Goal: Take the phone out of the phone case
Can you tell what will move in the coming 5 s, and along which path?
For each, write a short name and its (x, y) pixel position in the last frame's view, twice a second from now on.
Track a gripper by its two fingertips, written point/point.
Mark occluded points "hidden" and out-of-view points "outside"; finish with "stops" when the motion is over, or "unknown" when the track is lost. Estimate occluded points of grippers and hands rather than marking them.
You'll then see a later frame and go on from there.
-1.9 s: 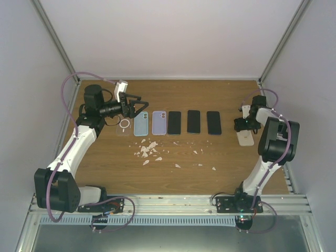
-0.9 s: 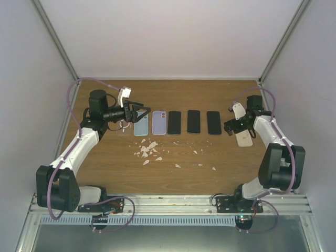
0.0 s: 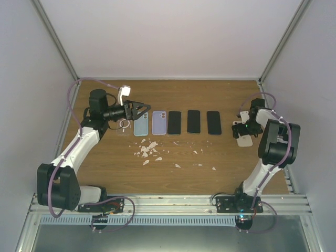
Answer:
cream phone case: (243, 134) (243, 134) (243, 134) (242, 136) (230, 130) (204, 130) (182, 138) (174, 147) (174, 149) (177, 146) (179, 135)
black-screen smartphone: (243, 134) (243, 134) (243, 134) (242, 136) (230, 130) (204, 130) (182, 138) (174, 147) (174, 149) (177, 146) (179, 135)
robot's left gripper: (143, 105)/(150, 107) (143, 105)/(150, 106) (142, 104)/(149, 106) (142, 104)/(149, 105) (142, 106)/(149, 108) (143, 106)/(147, 125) (158, 123)/(152, 145) (168, 137)/(161, 149) (166, 145)/(165, 146) (165, 143)/(164, 146) (174, 129)/(174, 131)
robot's right gripper: (234, 136)/(251, 133) (234, 136)/(250, 134) (236, 136)/(249, 134) (235, 139)/(249, 136) (224, 132)/(235, 126) (200, 130)/(207, 119) (183, 145)/(184, 132) (176, 154)/(174, 140) (176, 157)/(173, 143) (185, 136)/(188, 113) (188, 139)/(189, 119)

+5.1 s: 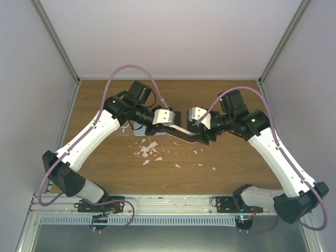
cream phone case: (179, 133) (181, 132) (184, 120) (189, 95) (193, 82) (193, 83) (194, 86) (194, 96) stops
black-screen smartphone: (179, 133) (181, 133) (184, 120) (189, 95) (193, 82) (193, 83) (194, 86) (194, 96) stops
robot's left gripper: (174, 129)/(174, 132) (176, 127)/(176, 129) (174, 111)/(175, 123) (156, 91)/(158, 105) (171, 95)/(171, 108) (183, 98)/(183, 106) (186, 100)/(186, 101) (185, 109)/(185, 111) (184, 110)/(184, 112) (178, 106)/(178, 111) (178, 109)/(178, 116)
robot's right gripper: (188, 138)/(189, 120) (183, 136)/(183, 130) (184, 129)/(184, 127) (191, 94)/(191, 92) (191, 85)/(191, 84) (191, 86)/(191, 85) (191, 88)/(191, 87) (191, 92)/(191, 88) (190, 98)/(190, 97) (191, 96)/(191, 94) (191, 95)/(191, 94)

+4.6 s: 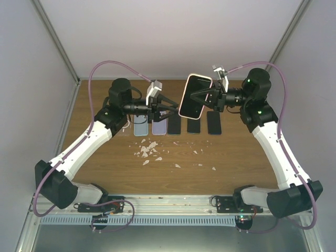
cream phone case: (195, 97) (196, 96) (196, 95) (197, 93) (197, 92) (197, 93) (195, 96) (194, 100) (192, 103) (191, 106) (190, 107)
black-screen smartphone: (195, 97) (196, 96) (196, 95) (197, 93) (197, 92) (196, 94) (195, 97) (194, 100) (192, 104) (191, 106) (190, 108)
robot's left gripper: (178, 106)/(178, 112) (178, 109)/(178, 116) (178, 107)/(179, 112) (178, 106)/(178, 107) (178, 106)/(179, 108) (179, 105)/(180, 107) (180, 106)/(181, 107) (180, 108)/(180, 111) (182, 108)/(181, 113) (182, 111)/(182, 115) (181, 118)/(181, 118)
robot's right gripper: (191, 95)/(191, 94) (191, 95)/(191, 94) (192, 95)/(191, 94) (192, 93)/(192, 91) (193, 92)/(193, 91) (192, 93)/(192, 92) (190, 97)/(190, 96) (190, 99)/(189, 98) (187, 105)/(186, 103) (186, 107)/(185, 106) (185, 109)/(184, 108)

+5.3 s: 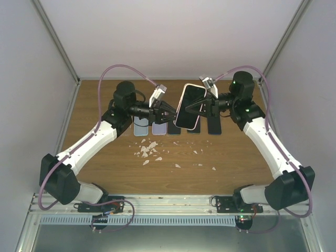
cream phone case: (190, 107) (186, 102) (184, 101) (177, 95) (173, 98) (171, 100) (169, 100) (168, 101) (166, 101) (164, 103) (163, 104)
black-screen smartphone: (190, 107) (186, 103) (184, 101) (177, 95) (173, 97) (172, 99) (170, 99) stops
robot's left gripper: (181, 115)/(180, 116) (177, 111)/(177, 112) (175, 110)/(175, 111) (170, 104)/(170, 104) (167, 106)/(167, 105) (167, 108)/(167, 107) (166, 107)/(166, 106) (165, 107)/(165, 106) (165, 107)/(166, 106) (165, 107)/(165, 106) (163, 110)/(164, 109)
robot's right gripper: (186, 110)/(184, 107) (188, 108)/(187, 106) (189, 104)/(187, 98) (190, 96)/(197, 88) (177, 103)/(185, 91) (168, 113)/(174, 99) (167, 112)/(172, 100) (168, 109)/(171, 100) (168, 106)/(170, 98) (168, 103)/(169, 102) (169, 104)/(170, 103)

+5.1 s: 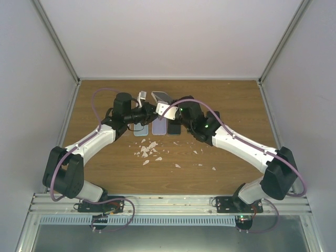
cream phone case: (163, 104) (161, 102) (148, 98) (136, 94) (116, 101) (104, 113) (107, 123) stops
black-screen smartphone: (169, 101) (178, 94) (191, 93) (204, 92) (208, 93) (209, 94) (208, 95) (208, 97) stops
robot's left gripper: (162, 111)/(163, 110) (157, 113)/(158, 112) (152, 110)/(153, 110) (133, 101)/(134, 102) (100, 109)/(101, 109) (98, 121)/(99, 121) (101, 131)/(102, 131) (102, 132)/(103, 132) (102, 131)/(103, 131) (102, 130)/(102, 130) (97, 129)/(102, 126)
robot's right gripper: (170, 103)/(170, 102) (180, 95)/(180, 93) (192, 91)/(193, 90) (207, 93)/(208, 92) (210, 97)/(210, 96) (210, 97)/(211, 96) (210, 98)/(211, 97) stops

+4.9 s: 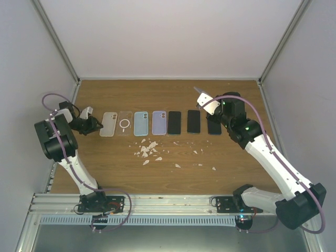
black-screen smartphone: (207, 97) (214, 104) (225, 111) (235, 119) (234, 120) (234, 123) stops
robot's left gripper: (98, 129)/(103, 127) (90, 118)/(104, 114) (119, 108)/(132, 109) (123, 108)/(135, 109) stops
robot's right gripper: (210, 100)/(210, 99) (213, 106)/(214, 105) (225, 111)/(225, 110) (235, 119)/(236, 118) (236, 120)/(236, 119) (234, 123)/(235, 122) (233, 129)/(234, 126) (232, 134)/(234, 128) (232, 137)/(234, 128) (231, 139)/(234, 125) (231, 135)/(235, 122)

